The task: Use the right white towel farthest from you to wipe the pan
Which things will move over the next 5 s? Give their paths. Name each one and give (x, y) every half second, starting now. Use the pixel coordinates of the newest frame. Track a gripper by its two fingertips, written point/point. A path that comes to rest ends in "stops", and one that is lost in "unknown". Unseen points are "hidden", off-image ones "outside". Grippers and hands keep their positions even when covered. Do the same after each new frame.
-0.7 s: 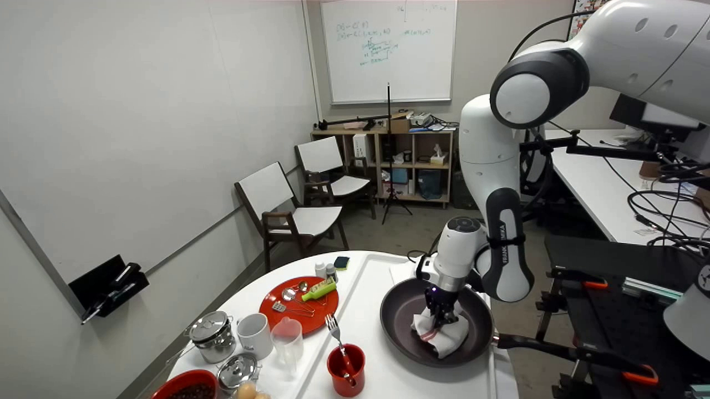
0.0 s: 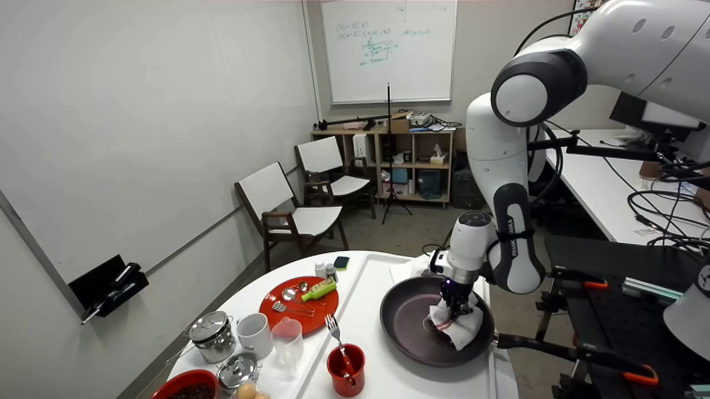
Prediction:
white towel with red stripes: (456, 323) (450, 322) (443, 321) (433, 320) (424, 323) (414, 321) (416, 308) (418, 295) (416, 288) (411, 287) (407, 285)
dark frying pan: (439, 324) (439, 323) (438, 323) (438, 323) (438, 323) (437, 321) (434, 318) (432, 314) (430, 312) stops
gripper: (448, 315)/(450, 317) (446, 315)/(448, 316) (434, 312)/(436, 314) (425, 311)/(427, 313) (417, 315)/(418, 317) (402, 318)/(403, 320) (399, 312)/(400, 314) (406, 293)/(406, 295) (415, 280)/(415, 282) stops

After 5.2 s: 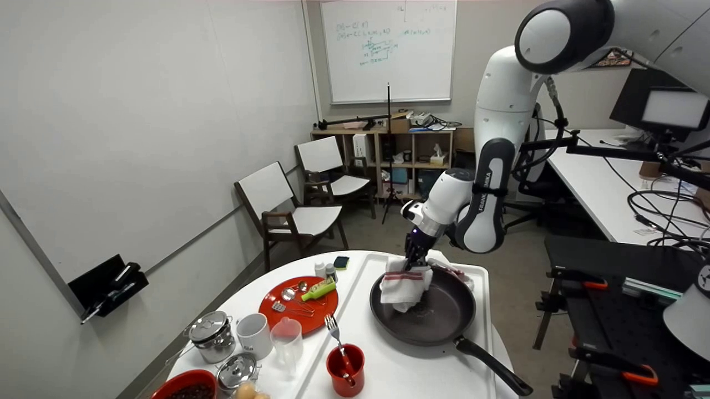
white towel with red stripes: (405, 285) (432, 322) (460, 359) (480, 391) (462, 392) (434, 384) (422, 380) (422, 384) (422, 388) stops
gripper: (404, 268)/(404, 270) (415, 279)/(417, 280) (456, 335)/(459, 337) (483, 384)/(486, 386) (464, 395)/(467, 398) (426, 376)/(428, 379) (415, 369)/(417, 372) (413, 365)/(414, 368) (410, 351)/(418, 375) (409, 341)/(422, 380) (426, 337)/(443, 376)

